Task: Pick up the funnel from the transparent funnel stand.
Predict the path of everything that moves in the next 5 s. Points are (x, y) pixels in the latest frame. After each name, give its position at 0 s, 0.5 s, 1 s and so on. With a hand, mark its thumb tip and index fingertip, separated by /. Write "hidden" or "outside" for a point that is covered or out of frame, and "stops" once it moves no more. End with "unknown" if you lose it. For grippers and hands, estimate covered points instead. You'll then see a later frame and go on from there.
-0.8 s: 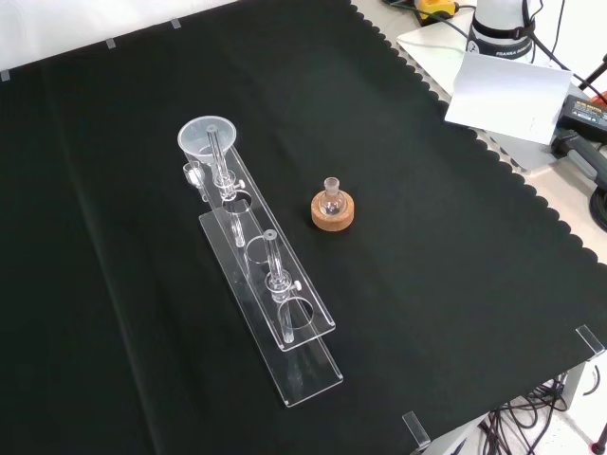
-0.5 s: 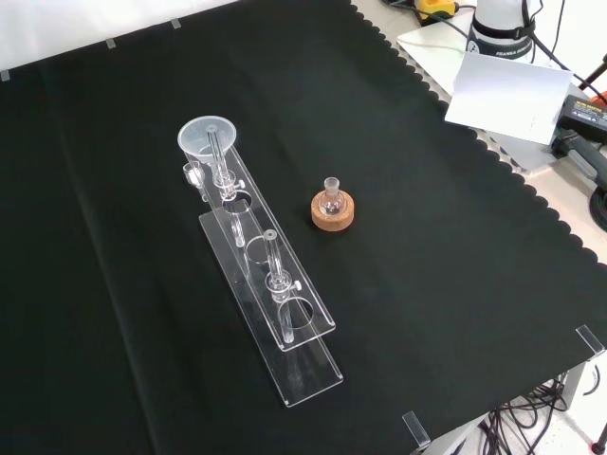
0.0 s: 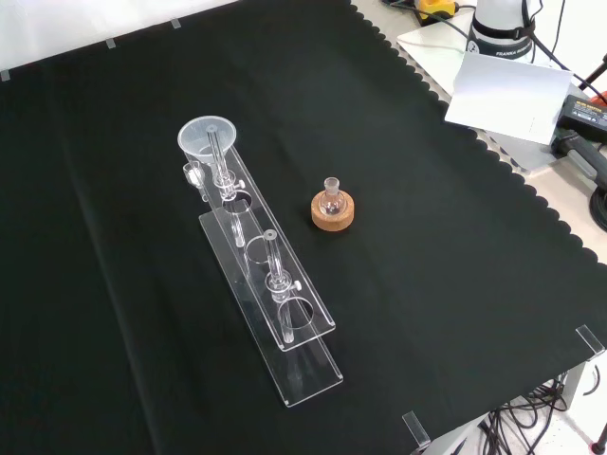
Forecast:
five-fingered robot hand: outside outside outside outside (257, 56)/(169, 38) (260, 87)/(165, 75) (255, 115)/(160, 114) (255, 129)/(159, 132) (255, 137)/(160, 142) (253, 144)/(159, 152) (251, 147)/(161, 156)

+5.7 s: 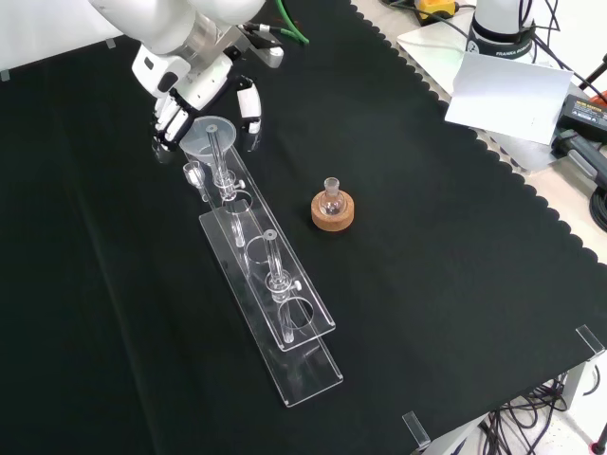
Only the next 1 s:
translucent plastic funnel: (208, 145) (208, 136) (208, 115)
five-fingered robot hand: (249, 149)/(163, 159) (243, 142)/(168, 146) (242, 125)/(168, 124)

